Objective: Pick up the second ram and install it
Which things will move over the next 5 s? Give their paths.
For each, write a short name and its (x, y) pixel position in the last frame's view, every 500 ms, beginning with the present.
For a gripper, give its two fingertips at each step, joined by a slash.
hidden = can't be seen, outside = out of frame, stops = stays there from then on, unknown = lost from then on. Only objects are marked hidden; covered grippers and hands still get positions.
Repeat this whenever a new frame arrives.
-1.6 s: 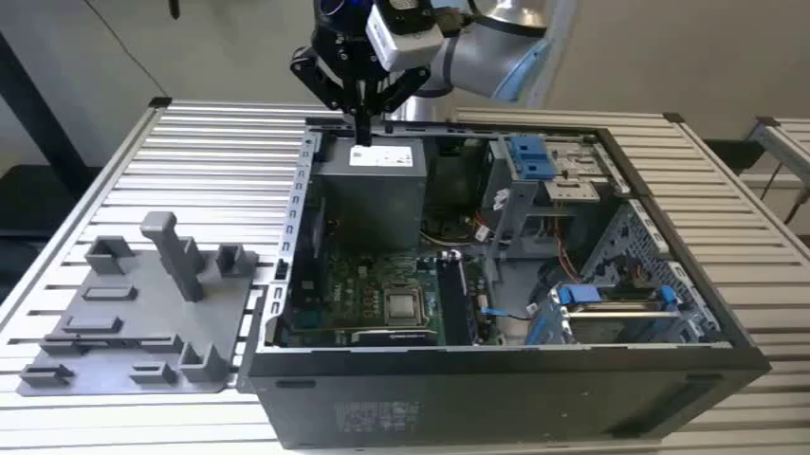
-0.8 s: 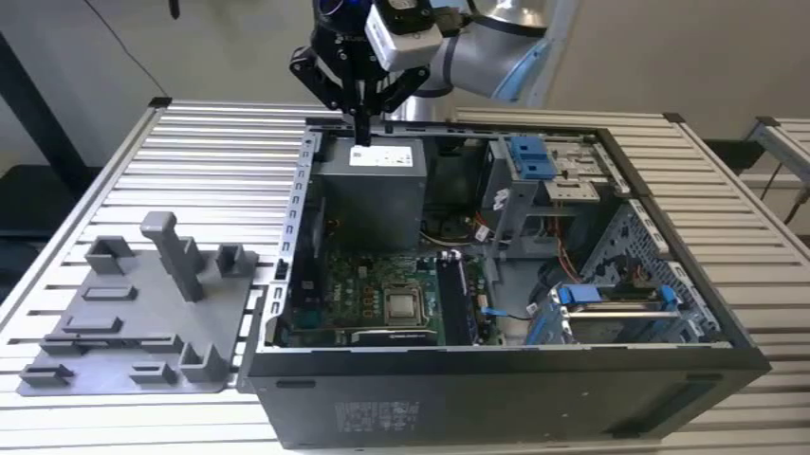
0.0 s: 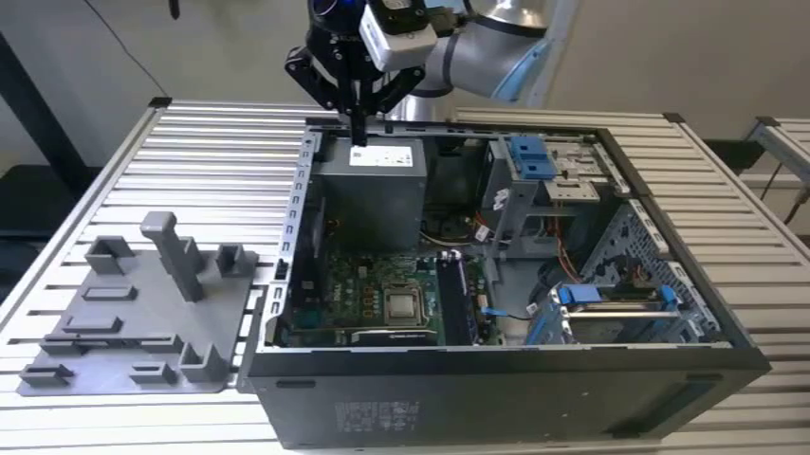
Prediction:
gripper: (359, 140)/(359, 140) (354, 140)/(353, 140) (350, 140)/(349, 140) (345, 140)/(344, 140) (339, 140)/(339, 140) (334, 140)/(334, 140) (328, 140)/(328, 140) (322, 140)/(321, 140) (318, 141)/(317, 141) (311, 141)/(311, 141) (304, 141)/(303, 141)

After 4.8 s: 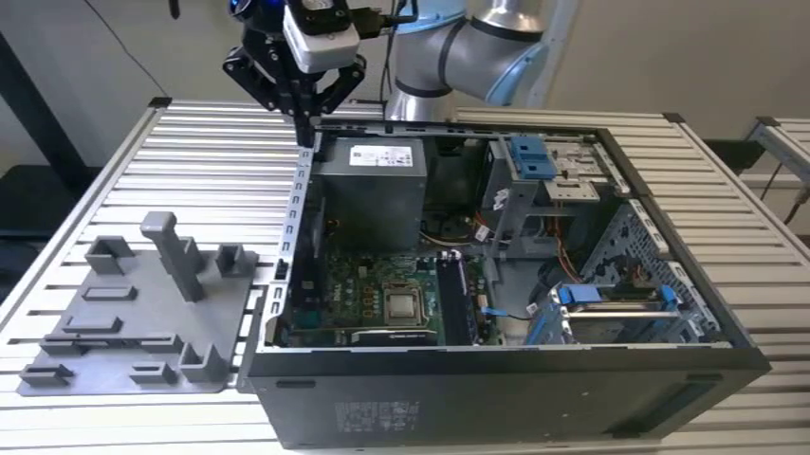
gripper: (307, 141)/(306, 141) (298, 142)/(297, 141) (286, 142)/(285, 142) (273, 142)/(272, 142) (265, 142)/(265, 142) (255, 142)/(255, 142) (246, 142)/(245, 142) (234, 142)/(233, 142) (225, 143)/(225, 143) (218, 144)/(218, 144) (209, 144)/(208, 144)

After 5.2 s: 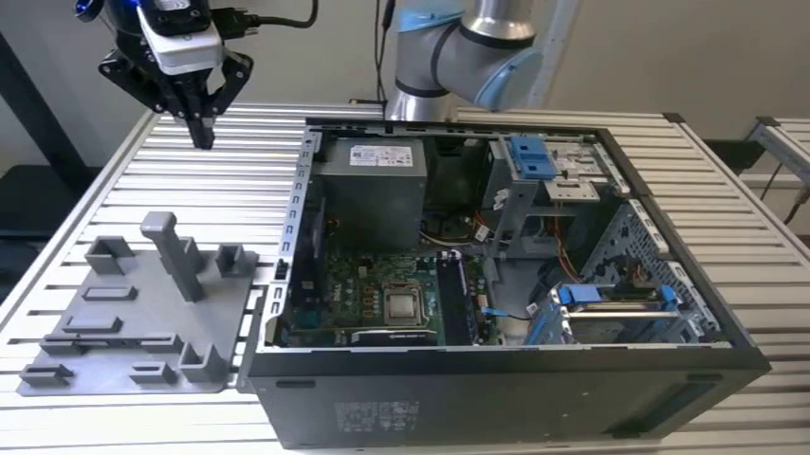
gripper: (205, 145)/(204, 145) (194, 145)/(194, 145) (183, 145)/(182, 145) (168, 145)/(168, 145) (155, 145)/(155, 145) (142, 145)/(142, 145) (131, 145)/(130, 145) (115, 146)/(114, 146) (98, 146)/(97, 146) (83, 148)/(83, 148) (83, 148)/(82, 148)

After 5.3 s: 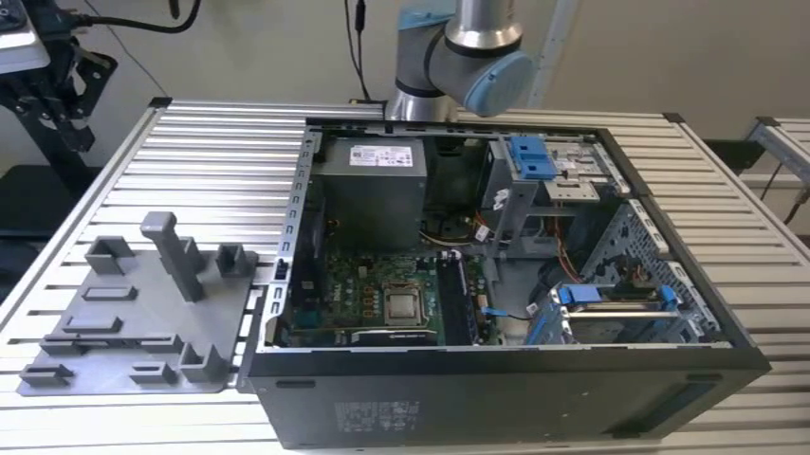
gripper: (82, 148)/(82, 148) (83, 148)/(82, 148) (80, 152)/(80, 152) (77, 159)/(76, 159) (72, 167)/(71, 167) (66, 176)/(65, 176) (59, 187)/(58, 187) (51, 198)/(51, 198) (44, 208)/(44, 208) (39, 216)/(38, 216) (37, 220)/(36, 220)

